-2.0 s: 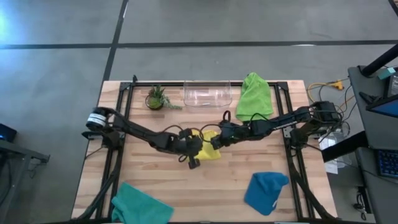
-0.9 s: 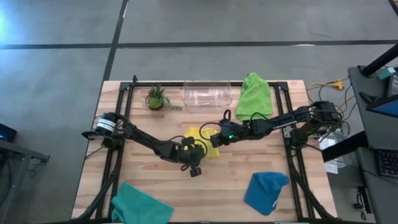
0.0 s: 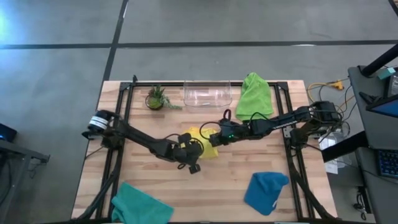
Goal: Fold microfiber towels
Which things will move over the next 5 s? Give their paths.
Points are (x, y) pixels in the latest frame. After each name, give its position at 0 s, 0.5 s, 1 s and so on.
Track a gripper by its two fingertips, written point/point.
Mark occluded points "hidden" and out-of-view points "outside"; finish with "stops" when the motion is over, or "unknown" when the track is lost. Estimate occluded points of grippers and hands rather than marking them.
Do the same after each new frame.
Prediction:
yellow microfiber towel: (200, 143) (196, 144) (187, 142) (187, 142) (188, 143) (193, 145) (198, 148) stops
robot's left gripper: (201, 152)/(201, 152) (184, 146)/(184, 146) (185, 151)/(185, 151) (177, 147)/(177, 147) (171, 140)/(171, 140) (173, 141)/(173, 141) (187, 158)/(187, 158) (195, 164)/(195, 164) stops
robot's right gripper: (210, 141)/(210, 141) (203, 142)/(203, 142) (192, 140)/(192, 140) (197, 140)/(197, 140) (199, 142)/(199, 142) (199, 143)/(199, 143) (203, 144)/(203, 144) (202, 146)/(202, 146) (198, 151)/(198, 151) (191, 151)/(195, 149) (201, 145)/(205, 141)

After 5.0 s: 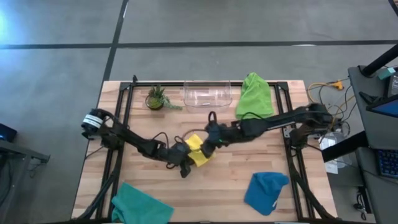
robot's left gripper: (195, 163)/(195, 163) (193, 154)/(193, 154) (191, 144)/(191, 144) (191, 144)/(191, 144) (190, 144)/(190, 144) (190, 144)/(190, 144) (190, 149)/(190, 149) stops
robot's right gripper: (201, 145)/(205, 141) (209, 152)/(212, 149) (208, 147)/(209, 147) (201, 156)/(202, 155) (197, 163)/(198, 162) (193, 159)/(194, 158) (199, 158)/(199, 158) (196, 161)/(196, 161) (196, 165)/(196, 165) (197, 172)/(197, 169) (199, 168)/(200, 161)

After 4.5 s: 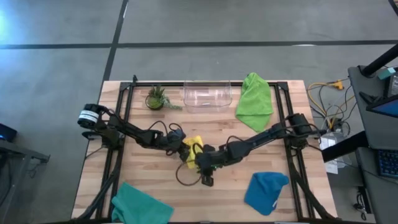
yellow microfiber towel: (194, 151) (194, 151) (195, 151) (194, 150) (194, 149) (194, 143) (194, 143) (193, 143) (192, 144) (187, 127) (190, 104)
robot's left gripper: (190, 147)/(190, 147) (192, 148)/(192, 148) (192, 146)/(192, 146) (190, 142)/(190, 142) (190, 141)/(190, 141) (189, 139)/(189, 139) (183, 130)/(183, 130) (176, 126)/(176, 126) (171, 123)/(171, 123) stops
robot's right gripper: (197, 172)/(197, 169) (199, 168)/(200, 161) (199, 166)/(199, 160) (196, 169)/(196, 164) (196, 170)/(195, 163) (195, 163)/(195, 158) (196, 159)/(196, 159) (191, 158)/(191, 158) (187, 148)/(187, 148) (187, 123)/(187, 123) (194, 95)/(194, 95)

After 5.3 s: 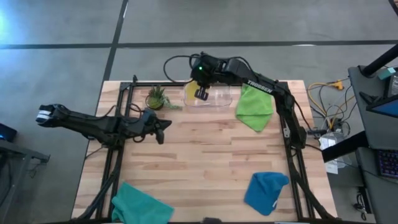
yellow microfiber towel: (195, 91) (197, 90) (196, 96) (196, 98) (196, 98) (197, 99) (197, 101) (197, 102) stops
robot's right gripper: (198, 81)/(198, 81) (197, 81)/(197, 81) (193, 95)/(193, 95) (191, 105)/(192, 103) (191, 100)/(192, 96) (195, 100)/(195, 100) (194, 108)/(194, 108) (191, 97)/(191, 97) (191, 95)/(191, 95) (196, 108)/(196, 108) (196, 114)/(196, 114)

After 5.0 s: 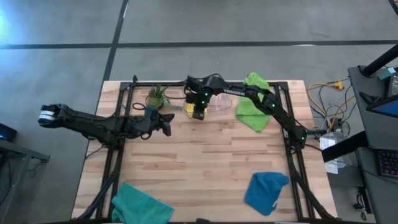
robot's left gripper: (174, 114)/(174, 114) (174, 113)/(174, 113) (174, 113)/(174, 113) (174, 114)/(174, 114) (174, 114)/(174, 114) (176, 115)/(176, 115) (176, 115)/(176, 115) (179, 118)/(179, 118) (182, 127)/(182, 127) (183, 122)/(183, 122) (183, 121)/(183, 121)
robot's right gripper: (196, 114)/(196, 114) (192, 108)/(192, 108) (195, 104)/(195, 104) (194, 111)/(194, 111) (194, 112)/(194, 112) (193, 115)/(193, 115) (190, 105)/(190, 105) (225, 92)/(225, 92) (256, 109)/(256, 109) (254, 106)/(256, 105) (265, 102)/(267, 100)

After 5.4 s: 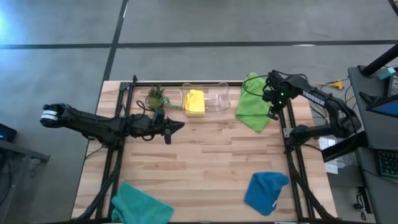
green microfiber towel: (254, 103) (254, 103) (254, 103) (254, 103) (254, 103) (254, 102) (250, 107) (238, 117) (213, 121) (216, 115) (218, 111)
robot's left gripper: (185, 124)/(185, 124) (185, 124)/(185, 124) (185, 124)/(185, 124) (185, 124)/(185, 124) (185, 124)/(185, 124) (185, 124)/(185, 124) (189, 118)/(189, 118) (200, 123)/(200, 123) (200, 117)/(200, 117) (204, 115)/(207, 123) (205, 115)/(209, 123)
robot's right gripper: (272, 113)/(273, 109) (273, 112)/(274, 108) (271, 116)/(272, 112) (272, 116)/(273, 113) (273, 112)/(273, 112) (274, 94)/(274, 94) (269, 86)/(269, 86) (249, 89)/(249, 89) (216, 95)/(216, 95) (218, 84)/(218, 84) (222, 84)/(222, 84)

